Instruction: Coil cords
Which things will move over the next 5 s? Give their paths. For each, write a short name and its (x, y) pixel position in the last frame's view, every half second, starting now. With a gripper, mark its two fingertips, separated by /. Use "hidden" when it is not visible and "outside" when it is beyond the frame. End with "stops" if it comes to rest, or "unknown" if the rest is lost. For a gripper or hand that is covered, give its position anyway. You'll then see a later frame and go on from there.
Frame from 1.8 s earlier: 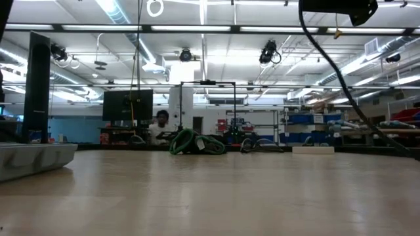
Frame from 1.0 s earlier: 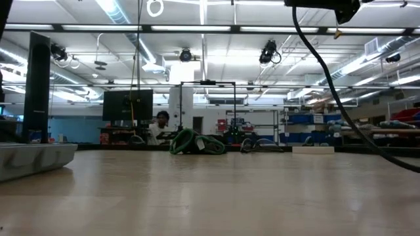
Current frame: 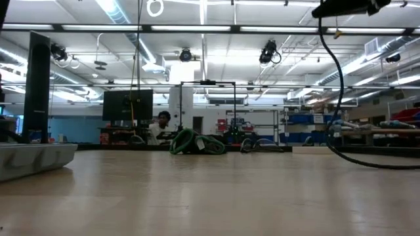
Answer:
black cord: (338, 108) (315, 87) (294, 98) (278, 102) (268, 106) (282, 106) (287, 104) (269, 125) (270, 125) (269, 125) (266, 123)
robot's right gripper: (314, 15)/(314, 15) outside outside outside outside outside outside (311, 4)/(315, 3) (308, 72)/(306, 75) (289, 117)/(288, 115) (278, 94)/(278, 91)

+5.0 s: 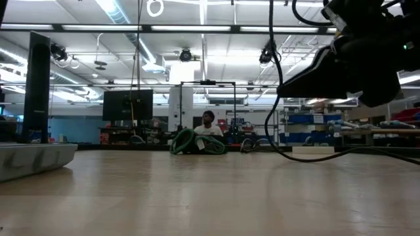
black cord: (266, 123) (263, 123) (281, 106) (300, 89) (311, 80) (311, 84) (298, 87) (284, 86) (292, 87) (305, 87) (304, 106)
black cord spool: hidden hidden hidden hidden (250, 19) (261, 15) hidden hidden hidden hidden hidden
robot's left gripper: outside outside outside outside outside (247, 16)/(247, 16) outside outside outside outside outside
robot's right gripper: (278, 94)/(278, 91) (271, 89)/(271, 88) (283, 93)/(283, 93) (309, 83)/(309, 83) (313, 11)/(313, 11) outside outside outside outside outside outside

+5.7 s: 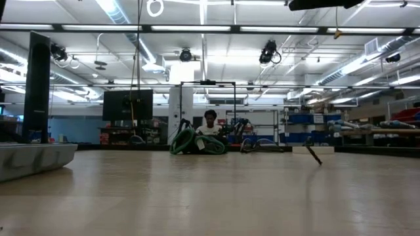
black cord: (302, 134) (290, 116) (287, 105) (291, 105) (286, 104) (298, 112) (317, 100) (329, 62) (335, 45) (332, 38) (316, 27)
black cord spool: hidden hidden hidden hidden hidden hidden hidden (253, 2) (250, 24) (246, 34) (249, 27)
robot's left gripper: outside outside outside outside outside outside outside outside (223, 34)/(223, 34) (223, 45)/(223, 45) (235, 36)/(235, 36)
robot's right gripper: (291, 7)/(297, 4) (323, 40)/(322, 45) outside (313, 9)/(299, 23) (284, 12)/(277, 22) (288, 78)/(288, 78) (310, 115)/(310, 115) (331, 65)/(331, 65) (334, 24)/(334, 24) outside outside

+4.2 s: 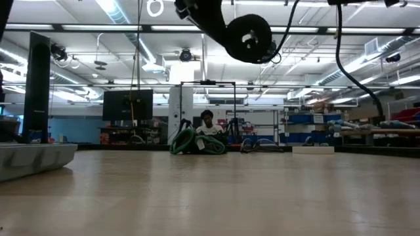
black cord: (338, 46) (328, 32) (306, 24) (291, 30) (292, 30) (291, 30) (296, 35) (310, 41) (324, 47) (330, 46) (339, 39)
black cord spool: (248, 39) (245, 32) (254, 24) (258, 21) (258, 24) (269, 15) hidden hidden hidden hidden hidden
robot's left gripper: (227, 44)/(227, 44) (222, 45)/(222, 45) (236, 36)/(236, 36) (240, 33)/(240, 33) (241, 37)/(241, 37) (253, 30)/(253, 30) (273, 5)/(273, 5) outside outside outside outside
robot's right gripper: (330, 1)/(330, 1) outside outside outside outside outside outside outside outside outside outside

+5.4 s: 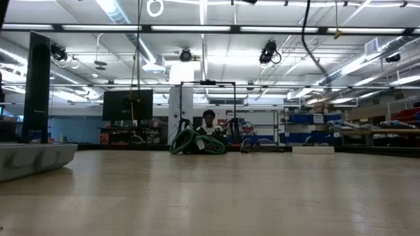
black cord: (305, 46) (217, 107) (241, 100) (261, 92) (281, 85) (299, 76) (307, 68) (301, 60) (296, 53) (295, 49) (307, 54)
black cord spool: hidden (276, 33) (300, 26) hidden hidden hidden hidden hidden hidden hidden hidden
robot's left gripper: (254, 1)/(254, 1) (251, 63)/(251, 63) (277, 58)/(277, 58) (282, 41)/(282, 41) outside outside outside outside outside outside outside
robot's right gripper: outside (343, 63)/(341, 65) (362, 65)/(355, 70) (353, 57)/(347, 62) (377, 85)/(371, 89) outside/(353, 11) outside outside outside outside outside

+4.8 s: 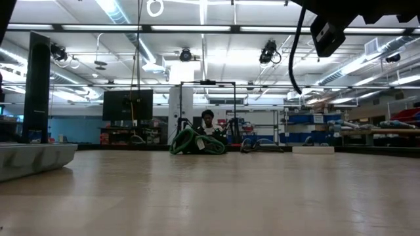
black cord: (295, 46) (326, 66) (345, 51) (361, 38) (360, 29) (341, 19) (302, 12) (290, 12) (291, 12) (286, 14) (282, 16)
robot's left gripper: outside outside outside outside (253, 15)/(253, 15) (258, 17)/(258, 17) (263, 12)/(263, 12) (271, 5)/(271, 5) (272, 3)/(272, 3) (277, 2)/(277, 2) outside
robot's right gripper: outside (307, 46)/(307, 46) (335, 30)/(335, 30) (353, 2)/(353, 2) outside outside outside outside outside outside outside

